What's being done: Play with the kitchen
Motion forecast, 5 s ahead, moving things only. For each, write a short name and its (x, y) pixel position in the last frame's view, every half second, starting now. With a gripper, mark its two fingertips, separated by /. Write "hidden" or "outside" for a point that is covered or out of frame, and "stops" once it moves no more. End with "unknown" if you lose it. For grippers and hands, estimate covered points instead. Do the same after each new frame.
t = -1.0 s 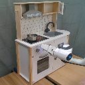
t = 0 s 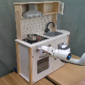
gripper: (39, 49)/(42, 52) (38, 49)/(41, 53) (36, 49)/(39, 53) (36, 50)/(38, 52) (37, 50)/(37, 50) stops

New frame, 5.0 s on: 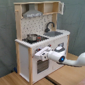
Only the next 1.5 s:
gripper: (37, 50)/(37, 50) (36, 51)/(38, 49) (35, 52)/(40, 49) (37, 54)/(43, 51)

